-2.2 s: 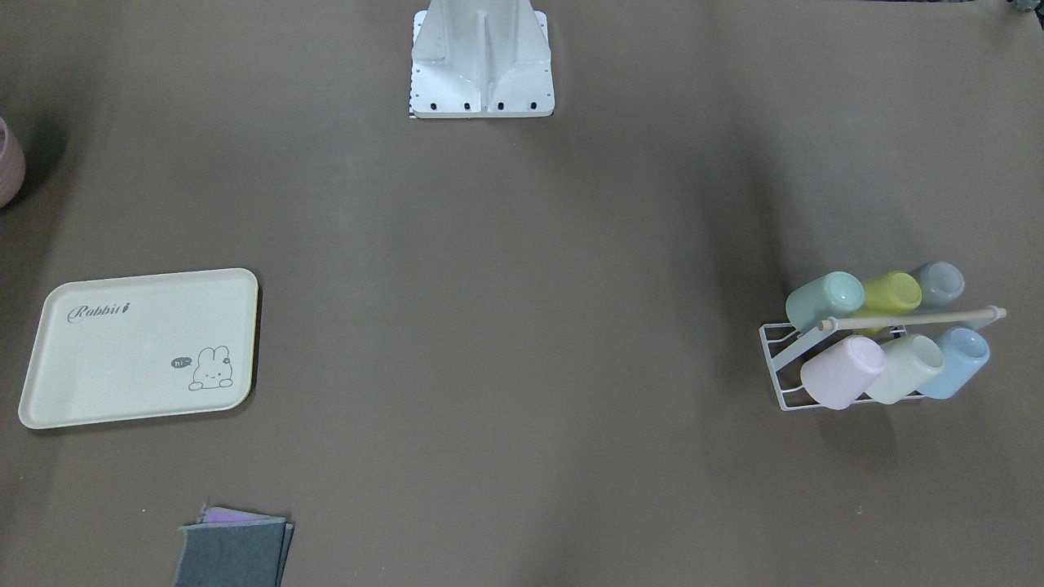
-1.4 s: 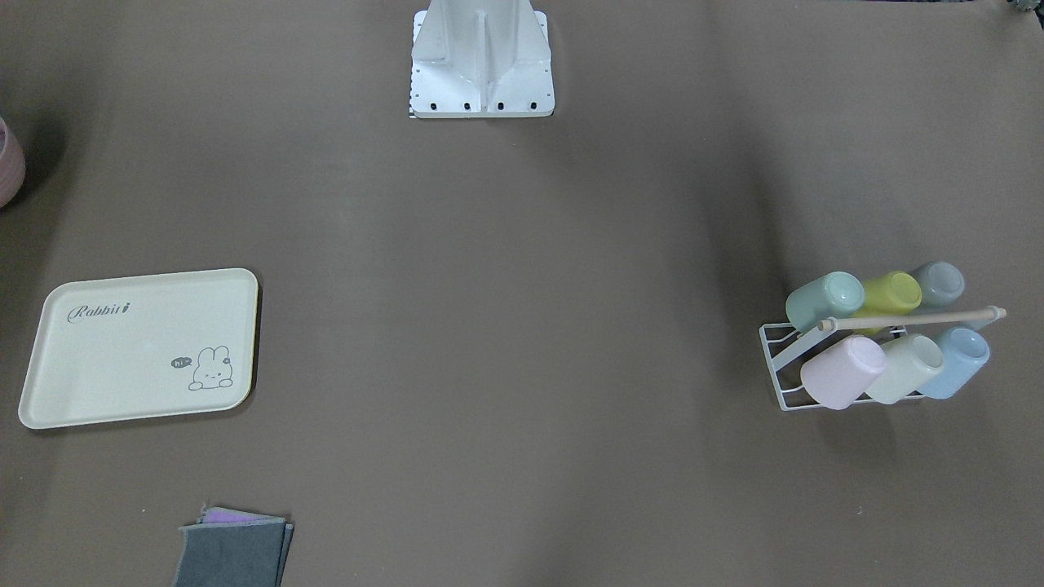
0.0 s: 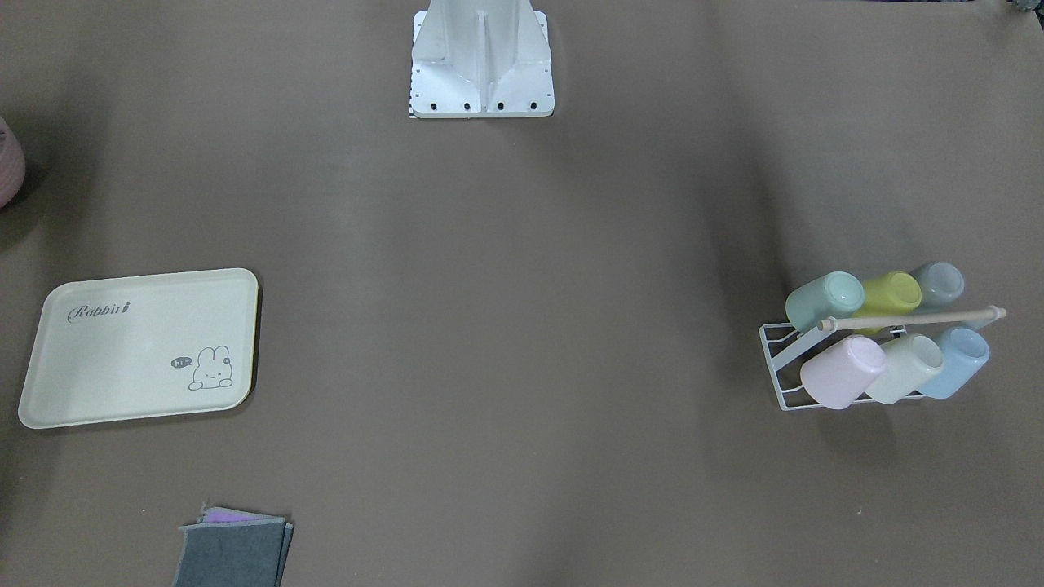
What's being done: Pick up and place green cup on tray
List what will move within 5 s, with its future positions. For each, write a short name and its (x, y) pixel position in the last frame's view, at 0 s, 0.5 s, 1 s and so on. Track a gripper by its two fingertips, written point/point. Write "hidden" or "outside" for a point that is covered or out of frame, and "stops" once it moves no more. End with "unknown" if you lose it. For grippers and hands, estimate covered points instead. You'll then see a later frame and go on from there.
robot's left gripper: outside outside outside outside outside outside outside outside/(981, 186) (909, 195)/(836, 173) (857, 201)/(805, 166) (854, 210)/(838, 182)
robot's right gripper: outside outside (23, 302)/outside (31, 309)/outside (40, 316)/outside (51, 326)/outside (58, 333)/(12, 334) (55, 338)/(19, 340) (55, 339)/(24, 340) (58, 338)/(31, 338) (54, 338)/(38, 339)

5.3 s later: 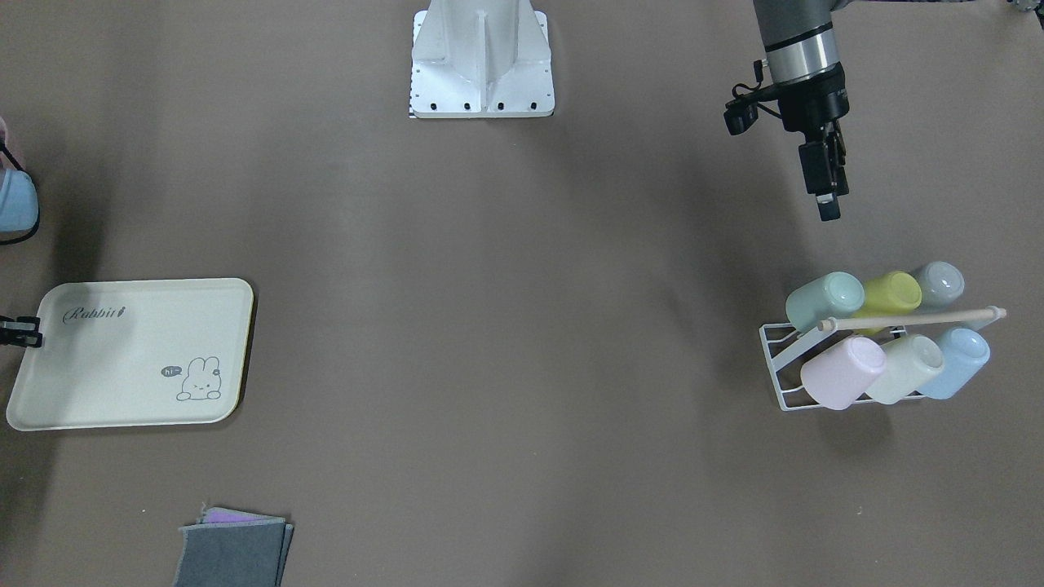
white rabbit tray: (134, 354) (133, 356) (145, 350) (166, 340) (209, 321) (336, 296) (462, 276) (505, 278) (543, 281) stops
robot's left gripper: (832, 218)/(840, 195) (811, 236)/(844, 215) (793, 254)/(833, 232) (795, 266)/(838, 243) (791, 279)/(834, 255) (793, 296)/(837, 271) (797, 306)/(841, 281) (804, 311)/(849, 286) (805, 318)/(845, 294) (811, 321)/(842, 302) (806, 319)/(839, 301)
robot's right gripper: (48, 338)/(44, 338) (45, 338)/(41, 338) (28, 337)/(24, 337) (38, 320)/(35, 320) (106, 285)/(103, 285) (249, 265)/(246, 265) (354, 251)/(351, 251) (417, 255)/(414, 255) (439, 263)/(436, 264) (448, 261)/(445, 261) (447, 262)/(445, 262)

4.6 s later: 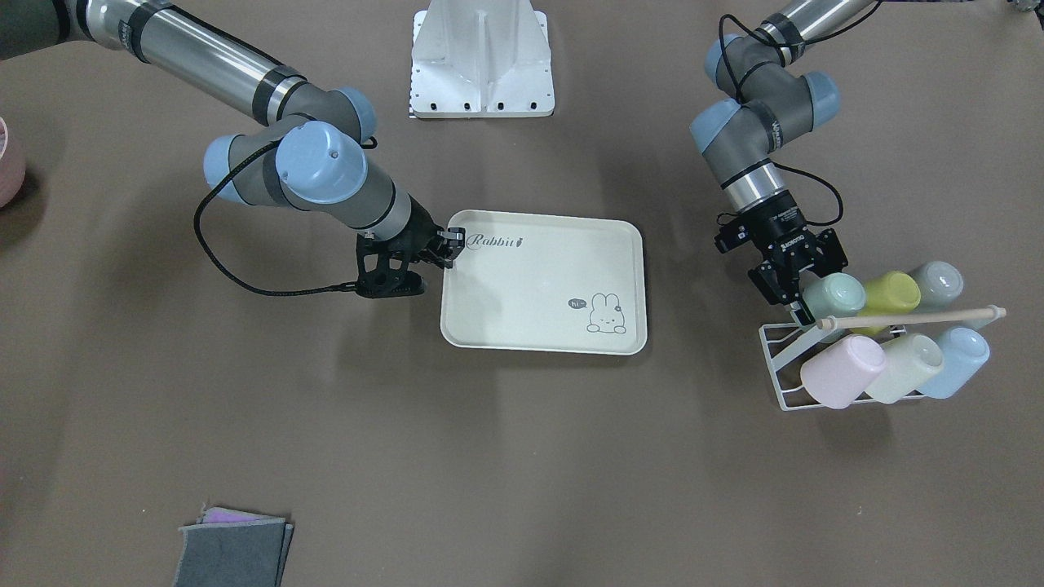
mint green cup: (827, 300) (823, 299) (826, 278) (829, 255) (833, 232) (752, 238) (623, 252) (548, 251) (528, 250) stops
robot's left gripper: (810, 321)/(842, 302) (804, 317)/(838, 299) (813, 299)/(847, 283) (837, 268)/(872, 254) (820, 240)/(847, 239) (718, 240)/(721, 249) (600, 266)/(587, 263) (554, 268)/(532, 248) (536, 268)/(514, 240) stops
robot's right gripper: (448, 261)/(445, 262) (447, 262)/(444, 263) (453, 265)/(433, 268) (424, 291)/(370, 297) (323, 300)/(268, 314) (210, 285)/(156, 305) (87, 236)/(31, 256) outside outside outside outside

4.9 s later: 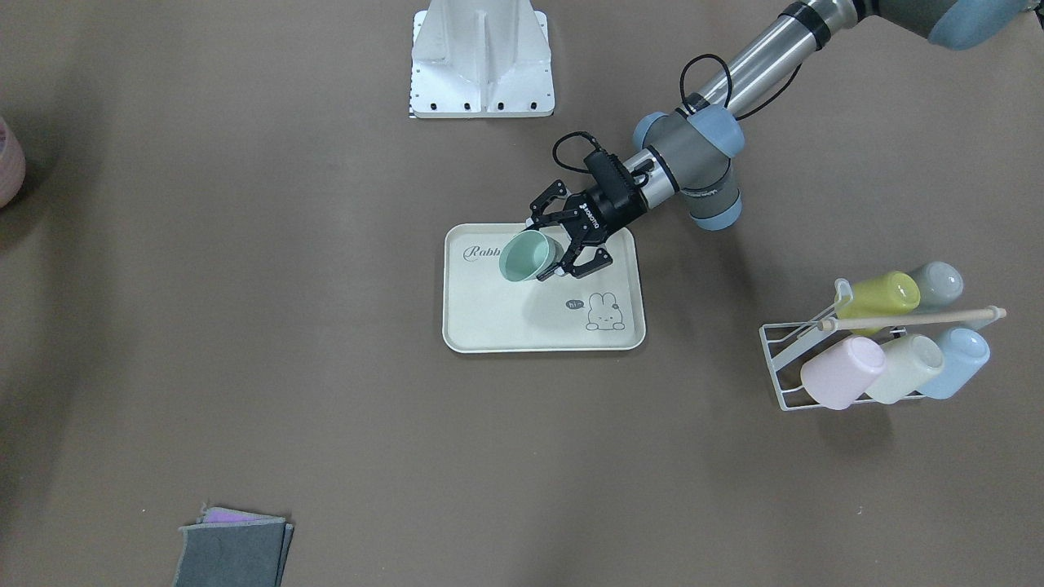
mint green cup: (528, 256) (526, 261) (524, 266) (519, 270) (514, 274) (510, 276) stops
robot's left gripper: (538, 274)/(518, 241) (535, 281)/(515, 248) (534, 281)/(514, 248) (535, 282)/(513, 245) (540, 284)/(514, 241) (538, 281)/(512, 237) (526, 256)/(493, 202) (628, 326)/(562, 280) (968, 378)/(866, 364) outside/(1025, 321) outside

